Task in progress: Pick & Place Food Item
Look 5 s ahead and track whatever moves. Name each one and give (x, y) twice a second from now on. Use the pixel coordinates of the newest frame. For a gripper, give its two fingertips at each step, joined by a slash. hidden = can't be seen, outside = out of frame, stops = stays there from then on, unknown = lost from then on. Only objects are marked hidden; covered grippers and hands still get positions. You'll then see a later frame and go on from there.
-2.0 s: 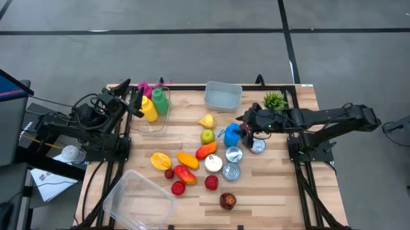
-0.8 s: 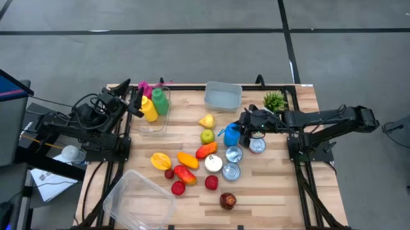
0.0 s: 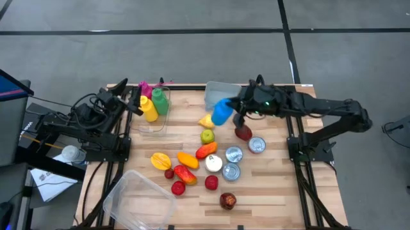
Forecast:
blue squeeze bottle: (222, 111) (176, 105) (157, 111) (157, 113) (158, 113) (153, 119) (150, 121) stops
robot's left gripper: (128, 78)/(141, 85) (111, 74)/(122, 78) (109, 74)/(120, 77) (109, 74)/(120, 77) (109, 74)/(120, 77) (109, 74)/(120, 77) (111, 74)/(123, 79) (106, 70)/(122, 76) (120, 68)/(130, 79) (118, 103)/(107, 120) (121, 121)/(113, 130)
robot's right gripper: (226, 103)/(227, 101) (176, 99)/(176, 97) (159, 102)/(160, 100) (156, 105)/(157, 103) (158, 104)/(159, 102) (158, 105)/(160, 100) (160, 99)/(163, 91) (182, 95)/(184, 86) (201, 99)/(203, 90) (245, 94)/(242, 88) (251, 101)/(251, 101)

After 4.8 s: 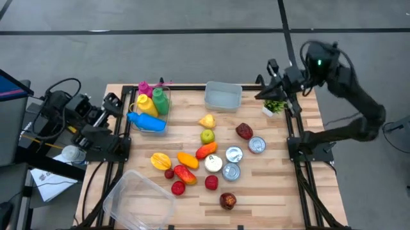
robot's left gripper: (124, 117)/(114, 131) (137, 119)/(137, 119) (130, 87)/(130, 87) (123, 96)/(131, 96) (118, 107)/(130, 104) (118, 114)/(128, 108) (126, 116)/(136, 110) (124, 115)/(134, 107) (125, 115)/(134, 107) (128, 117)/(137, 110) (130, 116)/(137, 112)
robot's right gripper: (256, 99)/(256, 99) (256, 104)/(256, 104) (255, 103)/(255, 103) (255, 103)/(255, 103) (255, 103)/(255, 103) (255, 103)/(255, 103) (255, 104)/(255, 104) (255, 104)/(255, 104) (255, 105)/(255, 105) stops

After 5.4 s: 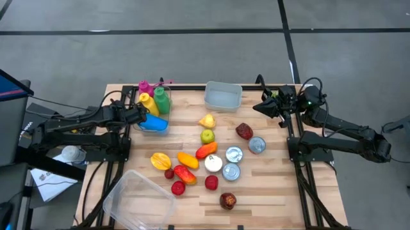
blue squeeze bottle: (151, 122) (152, 122) (154, 122) (154, 122) (154, 122) (154, 122) (154, 122) (154, 122) (155, 122) (159, 123) (164, 123)
yellow squeeze bottle: (150, 105) (151, 106) (151, 106) (151, 106) (151, 106) (151, 106) (151, 106) (151, 106) (152, 106) (156, 107) (162, 107)
small clear plastic container: (154, 111) (155, 110) (156, 110) (156, 110) (156, 110) (156, 110) (156, 110) (156, 110) (156, 110) (160, 112) (164, 111)
robot's left gripper: (133, 114)/(135, 113) (139, 112)/(139, 112) (147, 115)/(147, 115) (150, 116)/(150, 116) (147, 119)/(151, 121) (131, 111)/(141, 115) (129, 109)/(140, 108) (132, 117)/(142, 115) (133, 116)/(143, 114) (138, 118)/(145, 116) (148, 115)/(152, 113)

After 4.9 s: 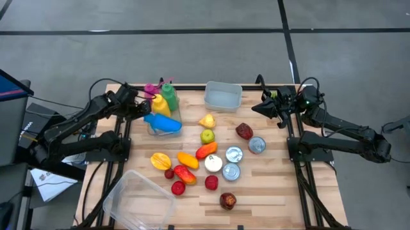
robot's left gripper: (145, 115)/(150, 113) (159, 109)/(161, 108) (163, 109)/(163, 109) (148, 121)/(150, 122) (142, 119)/(148, 126) (144, 118)/(148, 125) (144, 118)/(148, 126) (143, 120)/(146, 128) (145, 120)/(147, 127) (146, 123)/(147, 127) (146, 124)/(147, 125)

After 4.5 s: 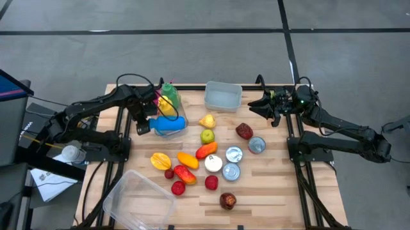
robot's left gripper: (146, 123)/(147, 127) (146, 124)/(147, 125) (144, 121)/(144, 121) (145, 117)/(146, 118) (147, 114)/(149, 123) (149, 117)/(150, 124) (150, 119)/(150, 121) (149, 123)/(149, 123) (148, 124)/(148, 124) (142, 116)/(143, 116) (145, 119)/(153, 123)
robot's right gripper: (249, 108)/(248, 104) (249, 108)/(248, 104) (249, 108)/(248, 104) (249, 108)/(248, 105) (249, 108)/(248, 105) (249, 108)/(248, 105) (249, 108)/(248, 105) (249, 108)/(248, 105) (249, 109)/(248, 106) (224, 108)/(225, 102) (201, 120)/(201, 108)

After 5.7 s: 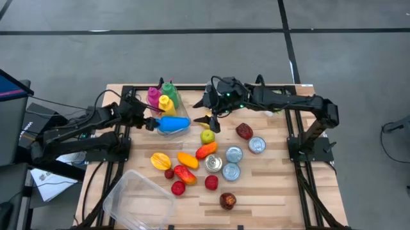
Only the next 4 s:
robot's left gripper: (152, 122)/(160, 124) (157, 126)/(160, 127) (164, 123)/(164, 123) (164, 114)/(164, 114) (145, 119)/(145, 119) (140, 122)/(140, 122) (151, 123)/(151, 123) (159, 120)/(159, 120) (162, 119)/(162, 119)
robot's right gripper: (194, 121)/(193, 109) (194, 122)/(193, 109) (194, 122)/(193, 109) (184, 122)/(185, 109) (164, 125)/(164, 113) (163, 127)/(164, 116) (165, 123)/(166, 112) stops

